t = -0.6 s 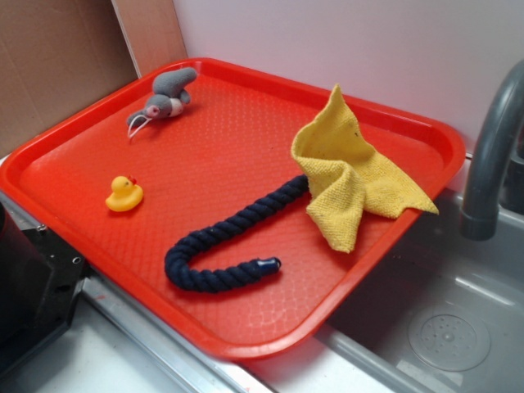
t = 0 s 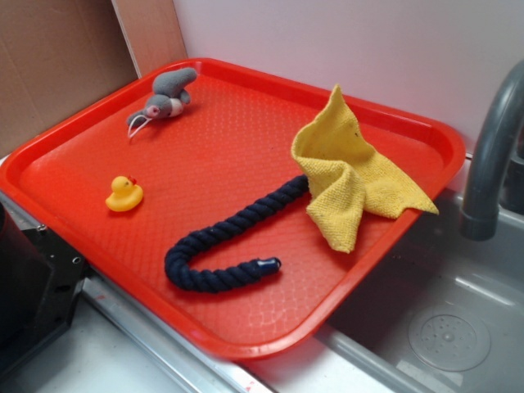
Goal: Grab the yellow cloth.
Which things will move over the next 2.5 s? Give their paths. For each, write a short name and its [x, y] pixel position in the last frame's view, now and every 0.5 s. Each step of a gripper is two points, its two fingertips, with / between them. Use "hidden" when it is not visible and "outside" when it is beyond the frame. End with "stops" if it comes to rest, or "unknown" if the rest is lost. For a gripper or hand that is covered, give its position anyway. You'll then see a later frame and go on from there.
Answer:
yellow cloth: [349, 175] [349, 176] [350, 177] [346, 168] [342, 159] [339, 151]
robot's right gripper: outside/[90, 6] [289, 78]/[298, 127] [347, 126]/[316, 171] [352, 165]/[323, 205] [339, 181]/[327, 202] [305, 121]/[302, 134]

